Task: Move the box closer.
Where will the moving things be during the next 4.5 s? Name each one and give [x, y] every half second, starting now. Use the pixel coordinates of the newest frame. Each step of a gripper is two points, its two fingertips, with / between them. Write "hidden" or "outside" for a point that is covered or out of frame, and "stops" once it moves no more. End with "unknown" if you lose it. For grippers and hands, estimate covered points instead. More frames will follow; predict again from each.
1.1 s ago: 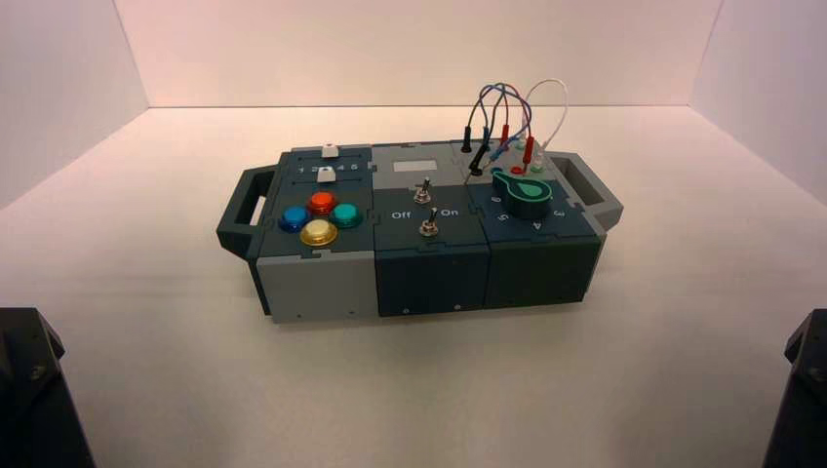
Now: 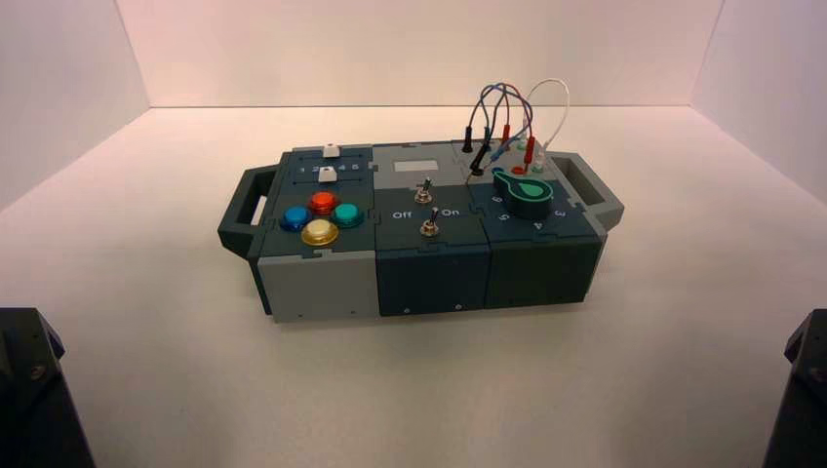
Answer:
grey and navy control box: [421, 230] [421, 230] [421, 230] [421, 230] [421, 230] [422, 235] [425, 248] [427, 264] [429, 279] [430, 292]
robot's left gripper: outside outside [296, 25]/[296, 25] [327, 89]/[328, 89] [345, 124]/[345, 124] [353, 154]/[353, 154] [344, 169]/[344, 169] [341, 184]/[341, 184] [330, 197]/[330, 197] [327, 198]/[328, 198]
robot's right gripper: outside outside [502, 29]/[502, 29] [483, 113]/[483, 113] [482, 139]/[483, 138] [484, 143]/[485, 143] [494, 153]/[494, 153] [485, 168]/[485, 168] [500, 176]/[501, 176] [504, 178]/[505, 178]

